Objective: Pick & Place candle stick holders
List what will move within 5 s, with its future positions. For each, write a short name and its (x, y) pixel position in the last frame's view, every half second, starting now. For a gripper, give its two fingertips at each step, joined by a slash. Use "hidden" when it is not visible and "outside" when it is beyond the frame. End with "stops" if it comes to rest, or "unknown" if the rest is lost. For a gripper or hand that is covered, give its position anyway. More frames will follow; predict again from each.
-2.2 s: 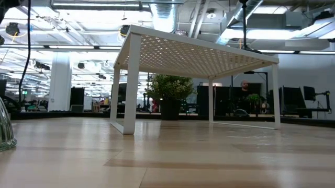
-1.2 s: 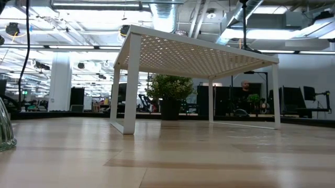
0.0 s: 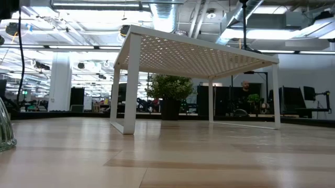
black metal candlestick: hidden (139, 3) (158, 6) (161, 12) (156, 16) (151, 16) (146, 16) (154, 15) (161, 17) stops

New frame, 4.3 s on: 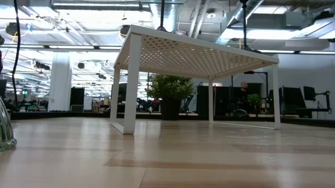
clear ribbed glass candle holder: (3, 121) (3, 121) (3, 121) (3, 121) (3, 121) (3, 121) (3, 121) (3, 121) (3, 120) (4, 113) (5, 107)
left gripper: outside outside outside outside outside outside outside outside (15, 48)/(0, 22) (19, 42)/(0, 17) (22, 41)/(0, 16)

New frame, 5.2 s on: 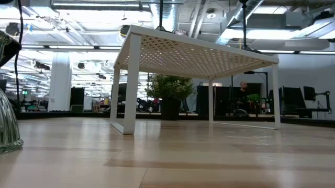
clear ribbed glass candle holder: (5, 107) (9, 100) (15, 97) (34, 97) (40, 98) (51, 96) hidden hidden hidden hidden hidden
left gripper: (21, 48)/(0, 22) (23, 56)/(0, 31) (37, 70)/(0, 46) (61, 74)/(29, 53) (73, 79)/(53, 65) (82, 79)/(73, 70) outside outside outside outside outside

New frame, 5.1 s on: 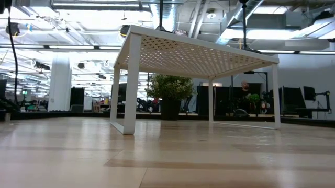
clear ribbed glass candle holder: hidden hidden hidden (143, 12) (141, 27) (142, 31) (147, 35) (142, 31) (142, 34) (142, 37) (142, 39)
left gripper: outside outside outside (148, 6)/(154, 5) (146, 27)/(153, 24) (147, 31)/(153, 27) (152, 35)/(159, 31) (148, 31)/(154, 28) (148, 34)/(155, 30) (147, 37)/(155, 33) (145, 39)/(155, 34)

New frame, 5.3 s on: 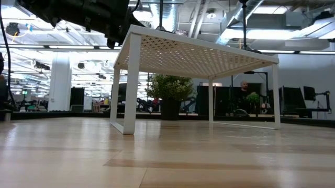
left gripper: (143, 40)/(156, 32) (142, 35)/(154, 26) (142, 30)/(152, 19) (140, 20)/(146, 7) outside outside outside outside outside outside outside

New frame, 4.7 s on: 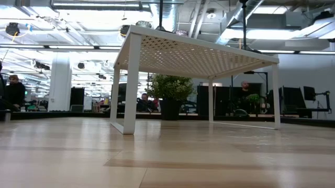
black metal candlestick: hidden hidden hidden hidden hidden hidden hidden hidden (328, 27) (227, 1) (208, 13)

